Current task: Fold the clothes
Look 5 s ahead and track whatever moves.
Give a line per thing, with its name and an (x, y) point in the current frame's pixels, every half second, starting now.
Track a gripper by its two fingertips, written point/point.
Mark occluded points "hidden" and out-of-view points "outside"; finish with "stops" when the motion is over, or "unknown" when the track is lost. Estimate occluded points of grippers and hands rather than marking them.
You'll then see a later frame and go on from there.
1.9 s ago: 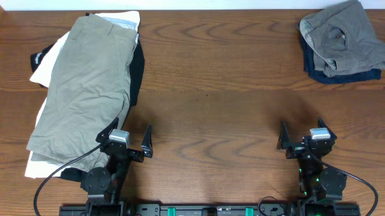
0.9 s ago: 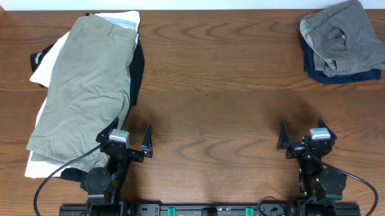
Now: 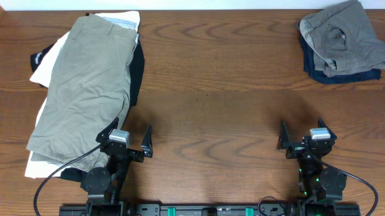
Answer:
robot's left gripper: (120, 118)/(151, 125) (120, 118)/(151, 125) (120, 118)/(151, 125) (120, 118)/(151, 125) (122, 116)/(153, 126) (120, 113)/(151, 122) (114, 81)/(146, 87) (120, 60)/(149, 63) (113, 53)/(140, 53) (117, 63)/(133, 63) (118, 64)/(129, 64)
robot's right gripper: (283, 121)/(316, 118) (283, 121)/(316, 118) (283, 121)/(316, 118) (282, 121)/(316, 118) (284, 118)/(320, 114) (281, 114)/(317, 106) (273, 77)/(304, 65) (265, 53)/(290, 46) (265, 51)/(290, 44) (263, 55)/(287, 50) (263, 55)/(287, 49)

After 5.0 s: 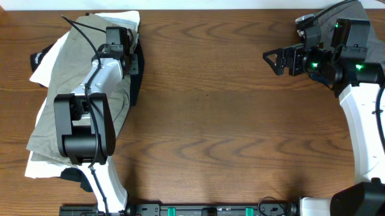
khaki shorts: (86, 92) (86, 92) (88, 92) (95, 91) (122, 95) (163, 100) (179, 103) stops
robot's left gripper: (118, 64)/(129, 64) (117, 63)/(128, 63) (122, 62)/(123, 62) (110, 45)/(111, 45) (169, 49)/(170, 49) (231, 91)/(234, 93) (256, 113)/(262, 117) (163, 73)/(174, 73) (109, 82)/(126, 82) (110, 95)/(126, 95) (117, 104)/(130, 104)
robot's right gripper: (263, 55)/(287, 49) (264, 55)/(287, 49) (265, 54)/(289, 48) (265, 54)/(289, 48) (265, 54)/(289, 48) (279, 48)/(303, 45) (292, 42)/(318, 40) (267, 33)/(290, 27) (246, 48)/(266, 43) stops

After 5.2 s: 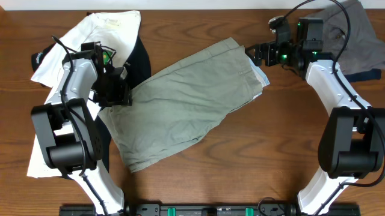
khaki shorts: (179, 103) (179, 103) (179, 102) (178, 101) (178, 101) (177, 88) (178, 76) (205, 94) (222, 118) (215, 116) (215, 95)
robot's left gripper: (119, 104)/(131, 104) (127, 106)/(127, 106) (126, 94)/(126, 94) (126, 90)/(126, 90) (125, 89)/(126, 89) (123, 81)/(123, 81) (104, 64)/(105, 64) (74, 77)/(75, 78) (50, 118)/(51, 118) (64, 80)/(65, 80) (114, 29)/(115, 29)
robot's right gripper: (246, 51)/(265, 46) (244, 51)/(262, 46) (236, 42)/(254, 36) (234, 54)/(248, 52) (239, 51)/(239, 51) (250, 43)/(250, 43) (285, 24)/(285, 24) (341, 55)/(341, 55) (365, 96)/(365, 96) (345, 67)/(345, 67) (309, 38)/(309, 38)

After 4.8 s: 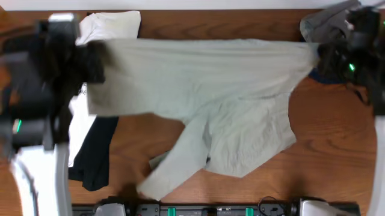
khaki shorts: (211, 98) (223, 91) (227, 89) (227, 90) (227, 90) (227, 90) (227, 90) (227, 89) (222, 84) (216, 82) (203, 88)
robot's left gripper: (93, 43)/(94, 43) (146, 19)/(146, 19) (155, 17)/(160, 18) (143, 34)/(169, 38) (130, 82)/(159, 84) (141, 105)/(162, 111) (153, 119)/(167, 124) (161, 122)/(161, 122) (153, 80)/(153, 80) (148, 75)/(149, 75) (150, 85)/(151, 85)
robot's right gripper: (319, 46)/(319, 46) (298, 30)/(298, 30) (290, 24)/(291, 24) (284, 36)/(309, 41) (286, 59)/(314, 67) stops

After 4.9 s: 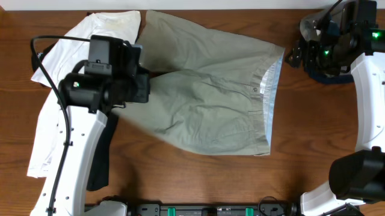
khaki shorts: (203, 88) (203, 88) (203, 89) (203, 89) (203, 89) (203, 89) (203, 89) (209, 87) (215, 85) (217, 87) (218, 93)
robot's left gripper: (146, 85)/(146, 85) (137, 67)/(147, 68) (98, 98)/(126, 91) (114, 121)/(139, 113) (120, 126)/(133, 117) (122, 117)/(122, 117) (122, 117)/(122, 117) (122, 118)/(122, 117) (120, 119)/(121, 119) (110, 112)/(111, 112) (100, 113)/(101, 112)
robot's right gripper: (285, 59)/(311, 65) (285, 59)/(311, 65) (285, 64)/(311, 70) (266, 87)/(287, 90) (259, 102)/(276, 107) (260, 105)/(277, 111) (258, 134)/(272, 139) (259, 141)/(259, 141) (283, 133)/(283, 133) (295, 128)/(295, 128) (302, 130)/(302, 130)

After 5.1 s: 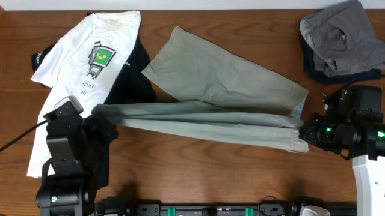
khaki shorts: (218, 95) (223, 88) (228, 82) (231, 81) (235, 79) stops
robot's left gripper: (100, 111)/(101, 111) (126, 65)/(126, 64) (161, 37)/(162, 37) (168, 35)/(168, 35) (167, 39)/(167, 39) (166, 46)/(167, 46) (166, 46)/(167, 46) (166, 47)/(167, 47) (166, 48)/(167, 48) (166, 48)/(167, 48) (162, 31)/(163, 31)
robot's right gripper: (302, 130)/(302, 130) (308, 109)/(308, 109) (307, 97)/(307, 97) (314, 82)/(314, 82) (307, 74)/(318, 81) (307, 86)/(320, 93) (308, 88)/(318, 93) (306, 89)/(316, 94) (302, 89)/(311, 95) (303, 93)/(303, 93) (321, 75)/(321, 75)

